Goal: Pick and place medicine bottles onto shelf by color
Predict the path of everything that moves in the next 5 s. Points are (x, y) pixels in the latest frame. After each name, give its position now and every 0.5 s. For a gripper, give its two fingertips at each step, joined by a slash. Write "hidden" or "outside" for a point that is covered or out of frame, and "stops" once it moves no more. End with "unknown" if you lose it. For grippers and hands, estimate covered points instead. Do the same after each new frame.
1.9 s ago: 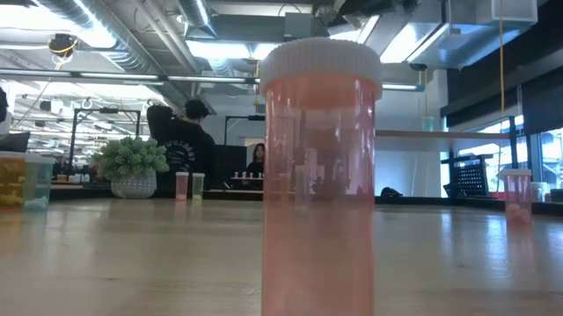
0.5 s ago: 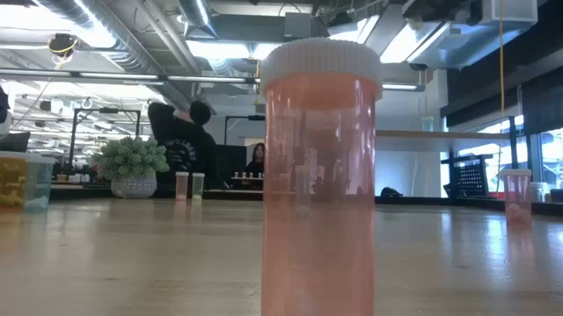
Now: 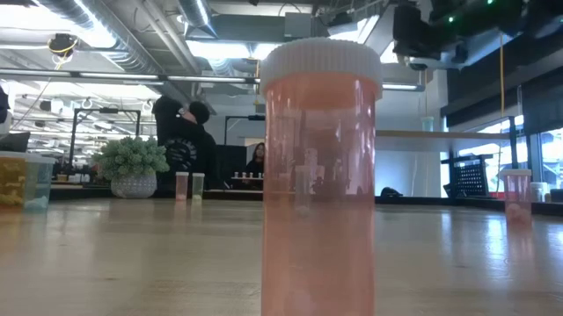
pale green pill bottle with white cap: hidden (405, 77) (402, 102) (401, 114) (402, 119) stops
robot's left gripper: outside outside outside outside outside outside outside outside (302, 2)/(302, 2) stops
robot's right gripper: (394, 51)/(401, 54) (398, 84)/(406, 86) (394, 102)/(401, 104) (392, 113)/(399, 114) (393, 121)/(400, 122) (388, 123)/(396, 124) (392, 111)/(400, 112) (398, 117)/(406, 117) (407, 120)/(416, 121) stops

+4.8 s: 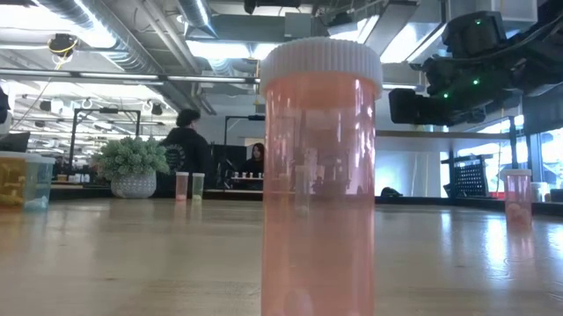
pale green pill bottle with white cap: (401, 121) (401, 121) (401, 121) hidden hidden hidden (411, 127) stops
robot's left gripper: (301, 3)/(301, 3) (301, 3)/(301, 3) (301, 3)/(301, 3) (301, 3)/(301, 3) (301, 3)/(301, 3) (301, 3)/(301, 3) (301, 3)/(301, 3) (300, 5)/(300, 5) (300, 7)/(300, 7) (299, 9)/(299, 9) (296, 15)/(296, 15)
robot's right gripper: (406, 122)/(415, 122) (401, 123)/(410, 123) (401, 123)/(410, 123) (401, 123)/(410, 124) (400, 127)/(414, 127) (398, 120)/(412, 119) (397, 79)/(410, 79) (394, 33)/(404, 35) (421, 32)/(428, 41) (407, 69)/(418, 76) (399, 83)/(413, 87)

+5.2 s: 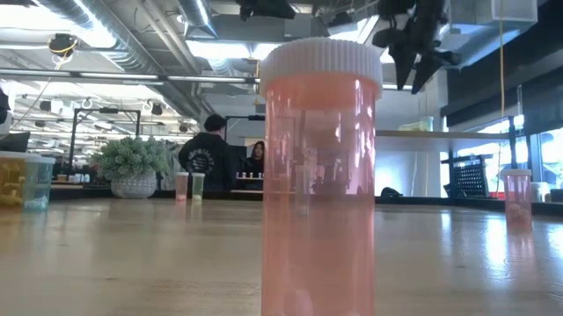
pale green pill bottle with white cap: (411, 127) (411, 127) (411, 127) (411, 127) (411, 127) (411, 127) (410, 127) (405, 126) (386, 100) (382, 89) (385, 92)
robot's right gripper: (399, 91)/(413, 95) (397, 117)/(410, 119) (398, 120)/(412, 122) (401, 126)/(414, 127) (399, 134)/(412, 135) (400, 135)/(409, 135) (399, 135)/(407, 135) (388, 130)/(397, 130) (369, 96)/(377, 96) (377, 76)/(386, 75) (378, 81)/(388, 82)

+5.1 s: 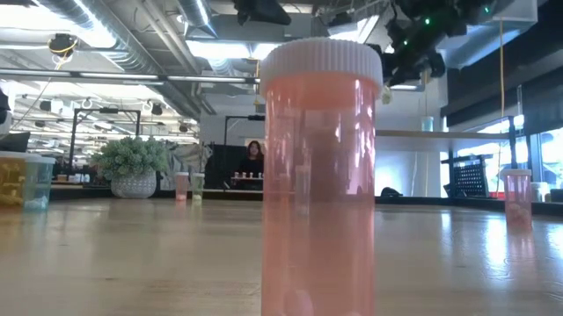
pale green pill bottle with white cap: (385, 93) (389, 102) (393, 111) (397, 119) stops
robot's right gripper: (377, 85)/(387, 85) (384, 96)/(394, 96) (388, 103)/(398, 103) (389, 108)/(399, 108) (388, 113)/(398, 112) (388, 114)/(397, 114) (389, 116)/(399, 115) (387, 116)/(401, 115) (385, 109)/(398, 108) (386, 100)/(400, 98) (387, 63)/(401, 61)

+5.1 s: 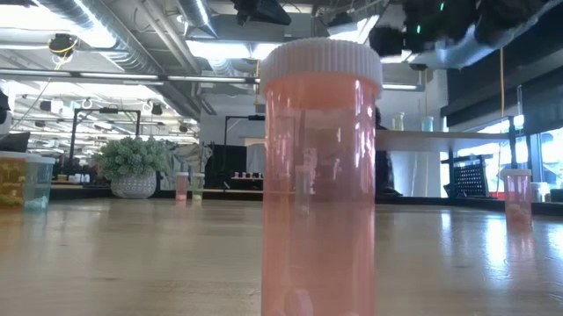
robot's right gripper: (386, 47)/(400, 45) (387, 18)/(397, 18) (417, 51)/(417, 51) (402, 107)/(402, 107) (399, 119)/(399, 119) (396, 134)/(396, 134) (396, 130)/(396, 130) (400, 128)/(400, 128) (403, 136)/(403, 136) (402, 133)/(402, 133) (400, 129)/(400, 129)

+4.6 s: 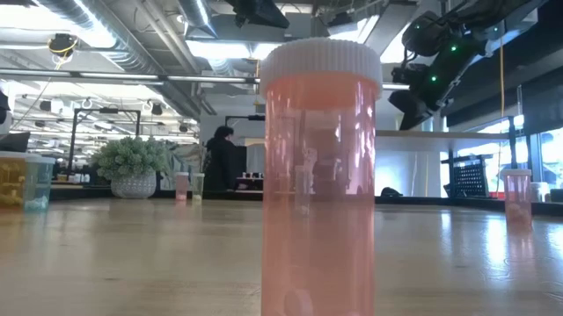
robot's left gripper: (289, 25)/(289, 25) (289, 25)/(289, 25) (289, 25)/(289, 25) (289, 25)/(289, 25) (289, 25)/(289, 25) (285, 32)/(285, 32) (282, 37)/(282, 37) (264, 0)/outside outside outside outside
robot's right gripper: (401, 132)/(401, 132) (401, 129)/(401, 129) (407, 136)/(407, 136) (402, 130)/(402, 130) (401, 128)/(401, 128) (392, 81)/(392, 81) (399, 35)/(399, 35) outside outside outside outside

